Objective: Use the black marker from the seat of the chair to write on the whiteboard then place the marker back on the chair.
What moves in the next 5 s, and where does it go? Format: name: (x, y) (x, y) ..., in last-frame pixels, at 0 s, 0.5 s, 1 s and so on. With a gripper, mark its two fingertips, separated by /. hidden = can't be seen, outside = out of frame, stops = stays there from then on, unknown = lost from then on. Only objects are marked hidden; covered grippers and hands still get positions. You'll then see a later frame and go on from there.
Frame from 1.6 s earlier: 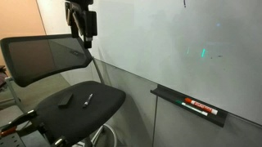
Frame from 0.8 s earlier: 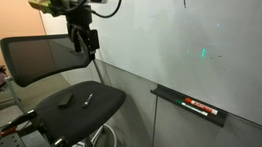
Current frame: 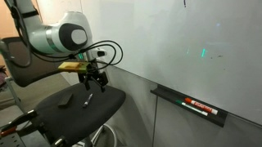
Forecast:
black marker: (88, 101) (88, 101) (88, 101) (88, 101) (86, 101) (87, 101) (92, 99) (110, 87) (125, 64) (128, 43) (133, 35)
gripper: (103, 91)/(89, 90) (102, 100)/(90, 98) (95, 104)/(84, 101) (90, 105)/(77, 102) (87, 104)/(80, 103) (87, 103)/(85, 103) (92, 102)/(89, 102) (111, 90)/(108, 91) (127, 66)/(124, 67) (130, 42)/(127, 44) (134, 33)/(131, 36)

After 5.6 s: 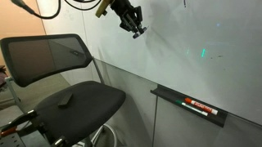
black marker: (140, 32) (143, 33) (145, 31) (149, 31) (152, 32) (152, 34) (151, 36) (151, 39) (150, 42) (156, 42) (153, 47)
gripper: (143, 33)/(140, 36) (146, 34)/(143, 36) (148, 31)/(145, 34) (153, 31)/(150, 34) (155, 32)/(152, 35) (158, 36)/(155, 38) (158, 36)/(155, 38) (154, 39)/(151, 42) (154, 43)/(151, 46) (160, 43)/(156, 46) (163, 47)/(160, 49)

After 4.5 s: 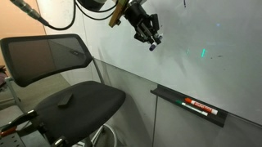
black marker: (156, 42) (153, 48) (149, 52) (142, 47) (138, 44) (142, 46) (147, 48) (156, 46) (146, 51) (125, 61) (105, 71)
gripper: (160, 44)/(157, 46) (163, 47)/(160, 50) (151, 55)/(148, 57) (140, 54)/(137, 55) (139, 43)/(136, 45) (141, 42)/(138, 44) (149, 49)/(146, 51) (160, 50)/(157, 51) (161, 47)/(158, 49) (134, 58)/(131, 59) (108, 73)/(105, 74)

